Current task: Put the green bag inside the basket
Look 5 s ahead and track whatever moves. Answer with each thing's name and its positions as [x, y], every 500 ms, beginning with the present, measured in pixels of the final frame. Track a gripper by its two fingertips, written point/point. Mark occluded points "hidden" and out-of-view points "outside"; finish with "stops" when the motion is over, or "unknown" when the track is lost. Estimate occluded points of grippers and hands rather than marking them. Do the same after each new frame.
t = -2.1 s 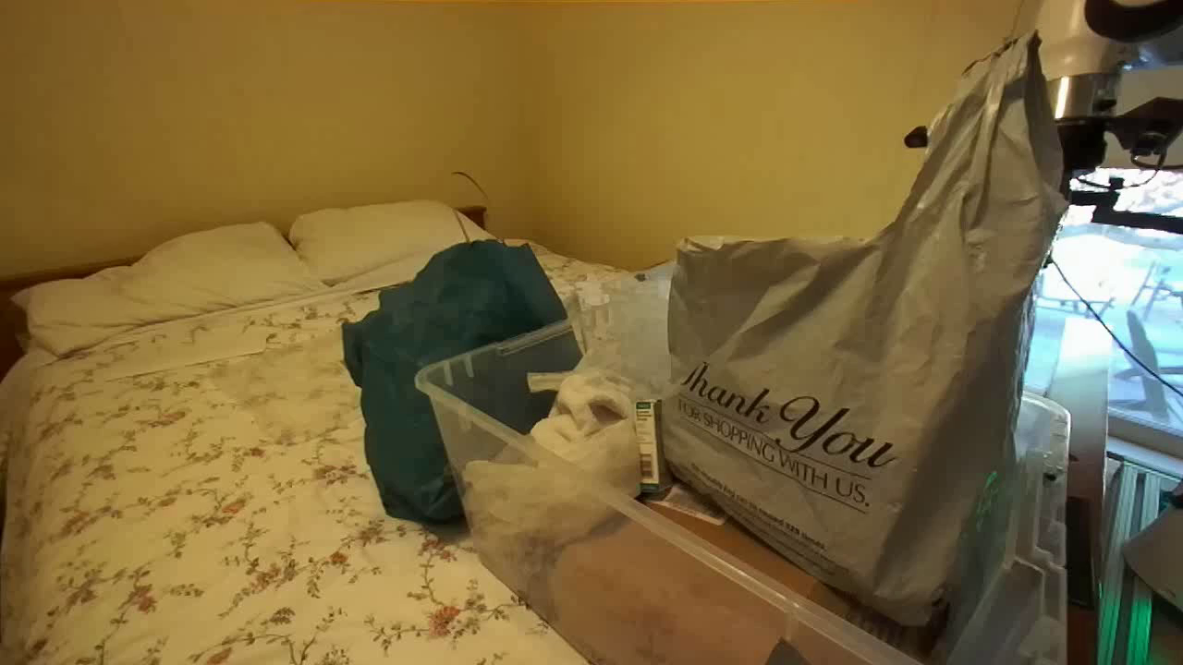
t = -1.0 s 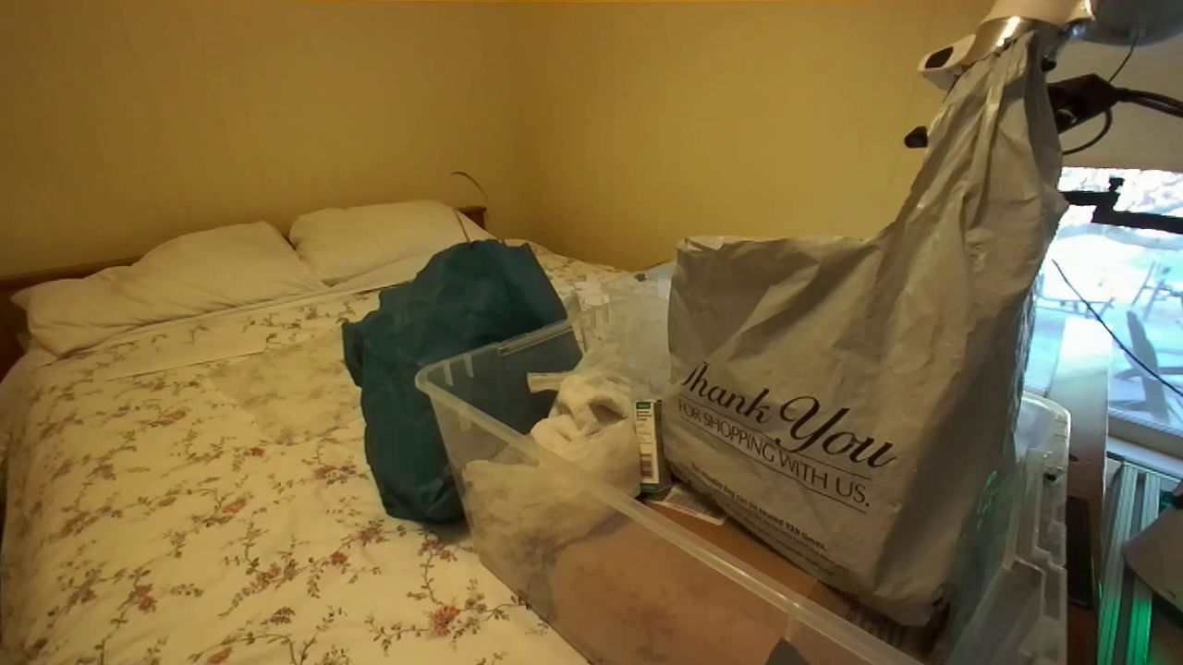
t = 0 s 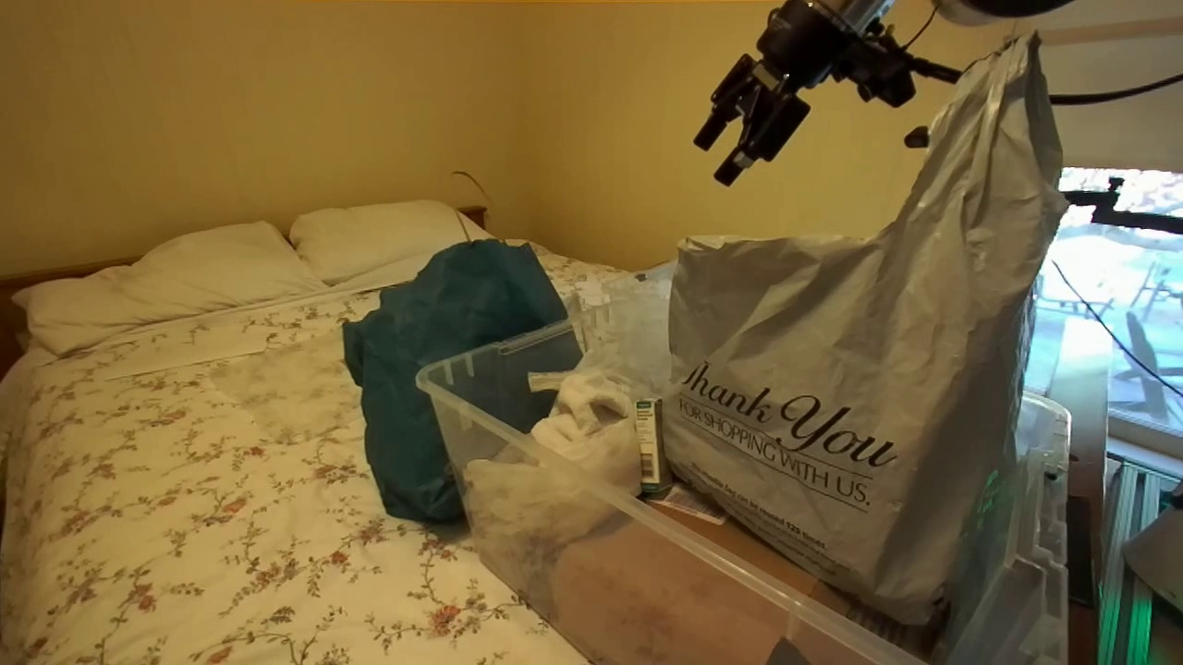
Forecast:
gripper: [700, 147]/[719, 179] [695, 145]/[713, 178] [634, 94]/[648, 140] [507, 98]/[535, 156] [440, 109]/[473, 171] [429, 122]/[458, 181] [401, 113]/[427, 177] [384, 78]/[418, 145] [438, 106]/[479, 158] [440, 131]/[482, 180] [423, 139]/[462, 191]

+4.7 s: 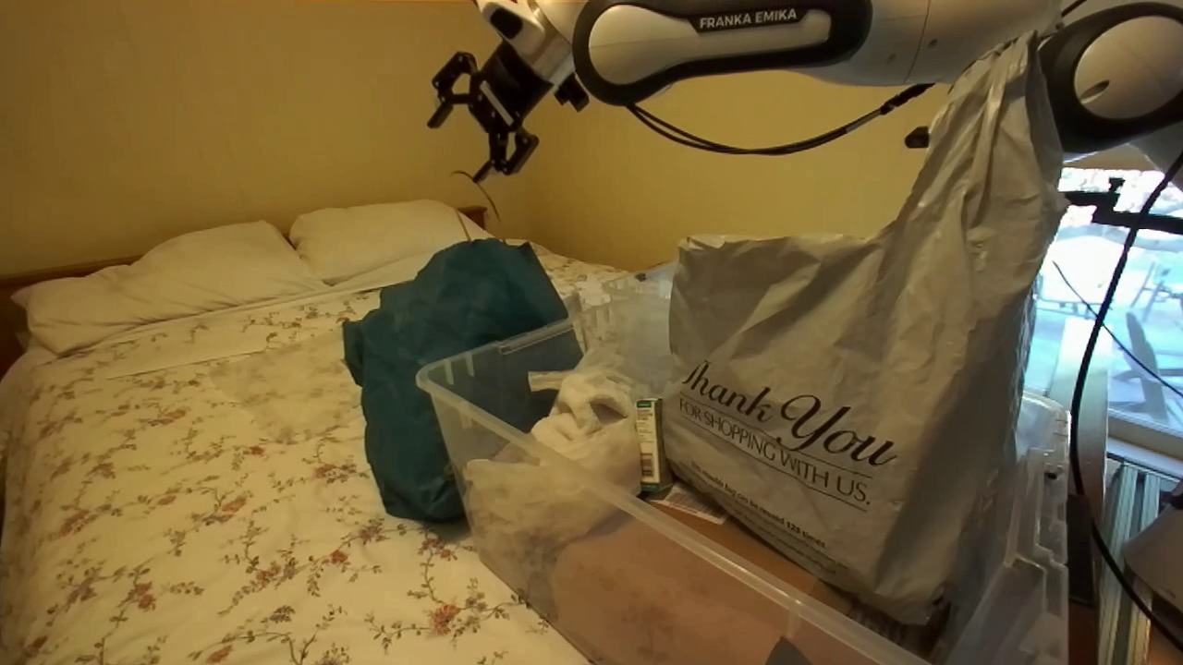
green paper bag: [460, 377] [460, 377] [460, 377] [460, 377] [460, 377] [462, 371] [479, 350] [504, 284] [530, 206] [591, 126] [630, 94]
gripper: [436, 128]/[476, 178] [417, 139]/[454, 193] [410, 145]/[444, 202] [424, 141]/[463, 193] [414, 156]/[445, 212] [432, 94]/[442, 154] [458, 56]/[453, 116] outside/[465, 43] outside outside outside

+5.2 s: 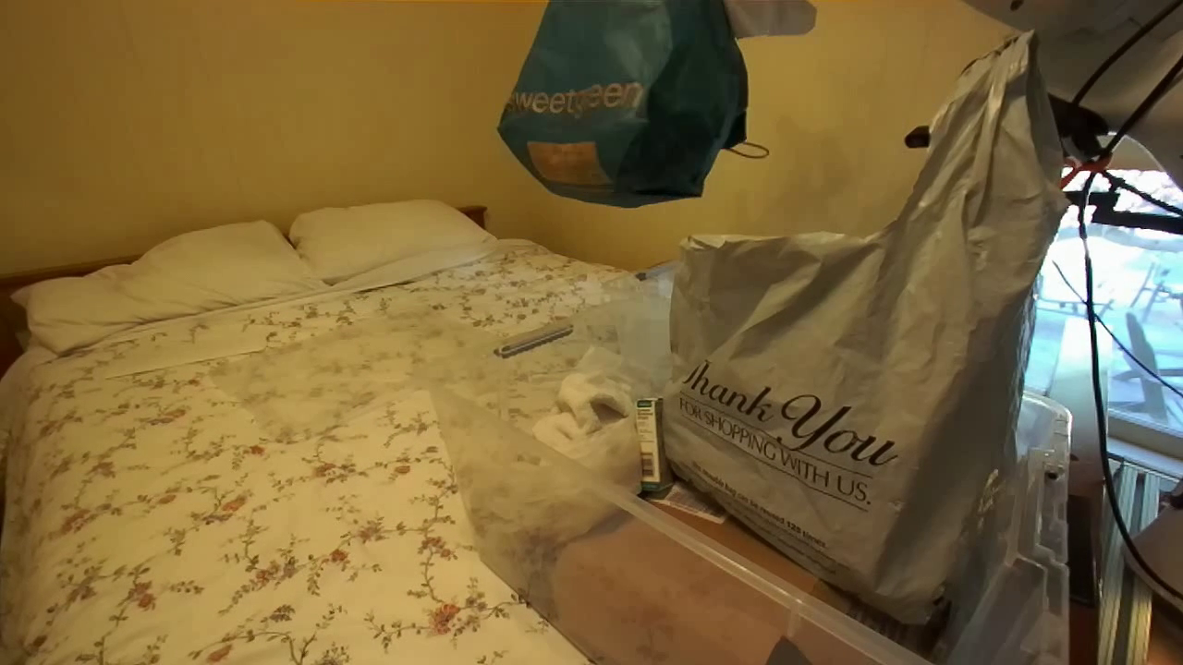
green paper bag: [628, 92] [616, 108] [651, 127] [564, 162] [599, 161] [617, 162] [647, 132] [727, 110] [735, 94] [778, 108] [762, 128]

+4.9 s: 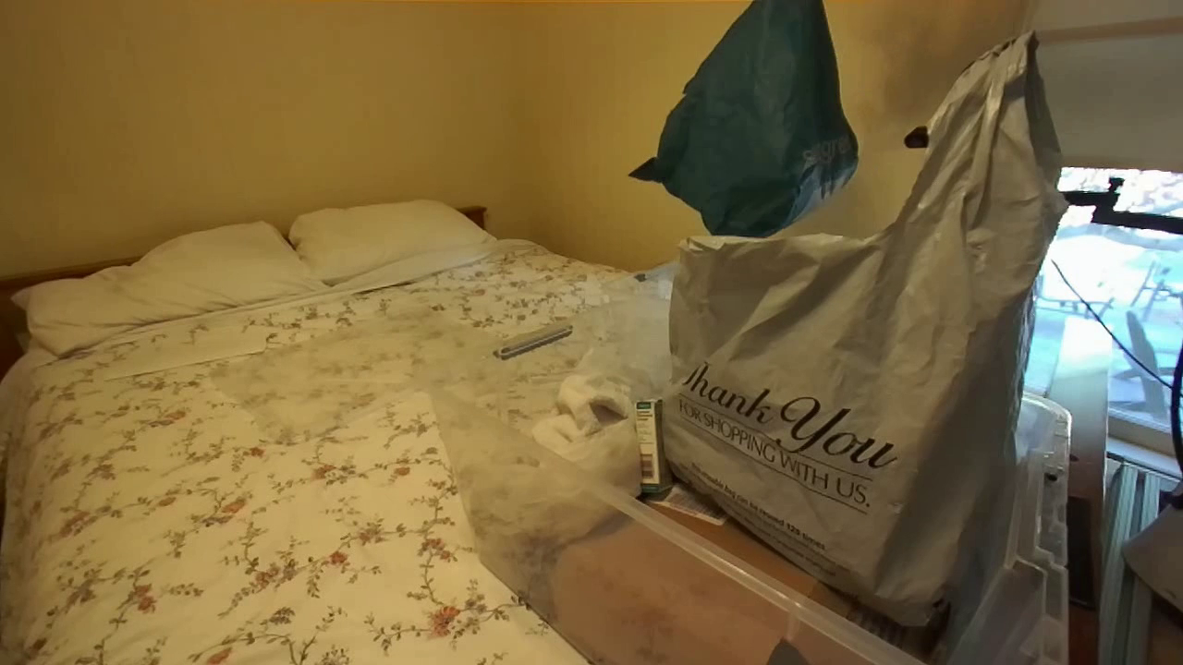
green paper bag: [758, 124] [789, 158] [792, 242] [757, 327] [753, 343] [747, 342] [743, 342] [743, 342] [745, 345] [754, 350] [756, 351]
gripper: outside outside outside/[758, 17] [720, 86]/[737, 132] [649, 134]/[675, 173] [643, 173]/[673, 201] [656, 146]/[687, 172] [655, 148]/[685, 174] [661, 164]/[694, 186] [700, 226]/[744, 230] [735, 197]/[783, 199]

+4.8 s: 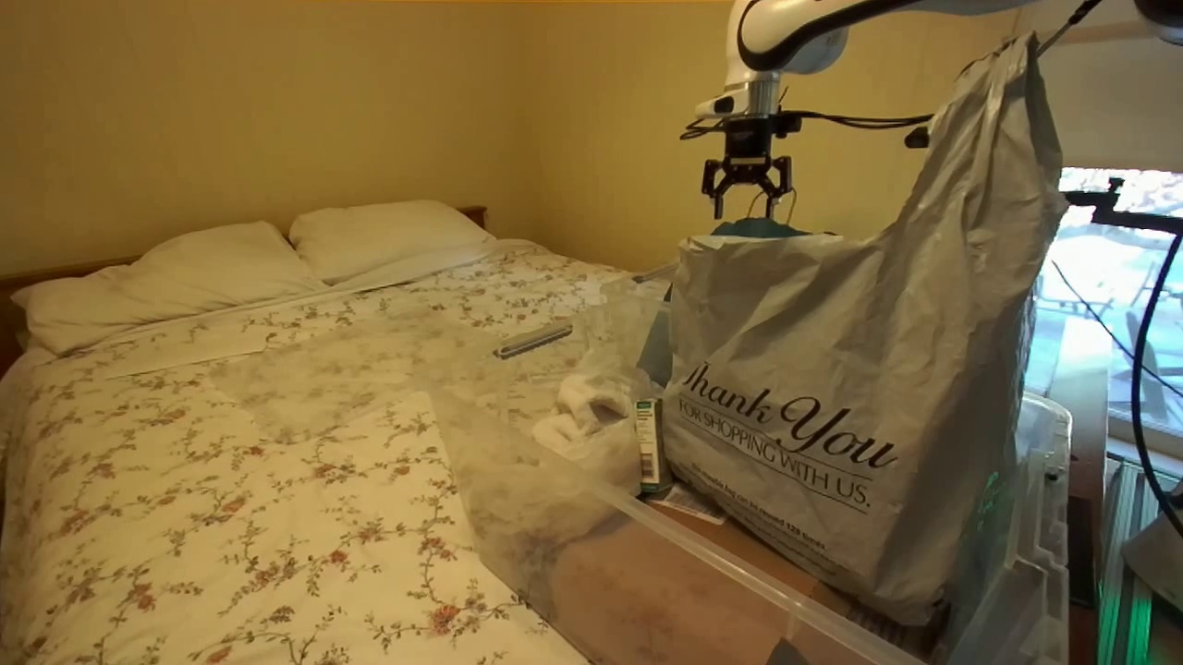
gripper: [722, 219]/[769, 220] [741, 182]/[796, 184] [742, 172]/[787, 182] [781, 187]/[818, 199] [778, 257]/[815, 266] [777, 263]/[814, 272] [773, 288]/[816, 298] [753, 285]/[790, 302] [756, 285]/[792, 303] [757, 285]/[776, 297] [751, 279]/[751, 280]

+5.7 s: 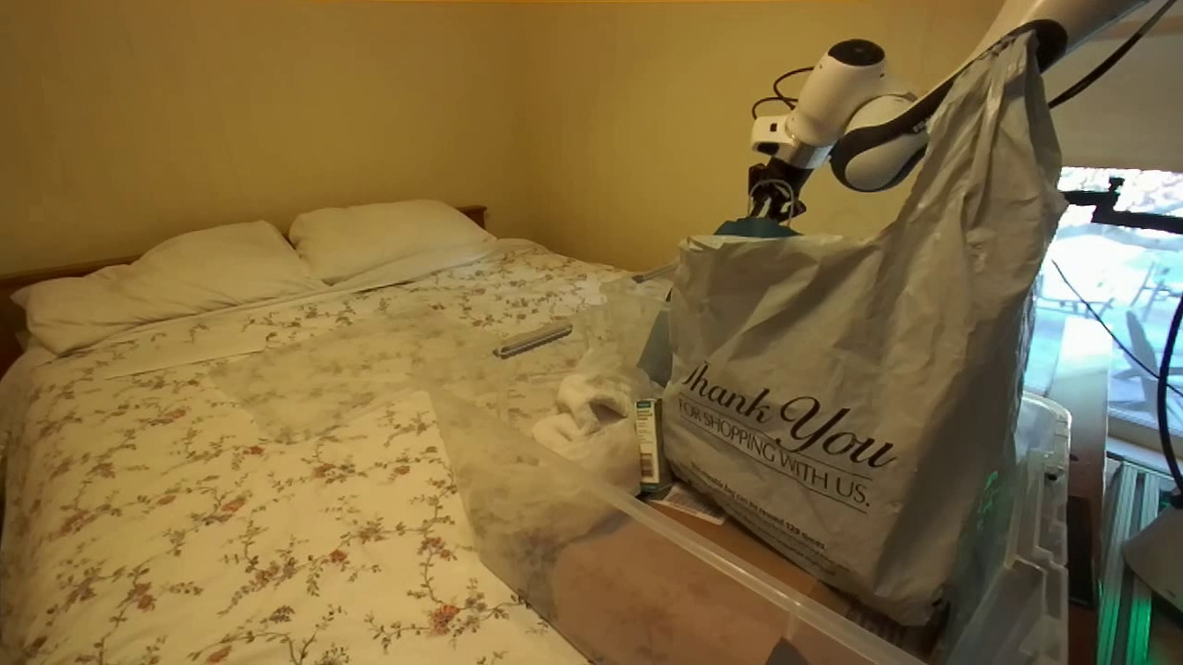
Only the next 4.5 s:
green paper bag: [756, 351] [756, 351] [756, 351] [756, 351] [756, 351] [756, 351] [756, 351] [749, 346] [739, 331] [760, 346]
gripper: [754, 217]/[762, 226] [768, 272]/[799, 290] [782, 278]/[827, 292] [775, 279]/[819, 292] [776, 275]/[812, 289] [778, 278]/[793, 284] [779, 278]/[780, 279] [741, 239]/[742, 240] [705, 191]/[706, 192] [719, 214]/[724, 219]

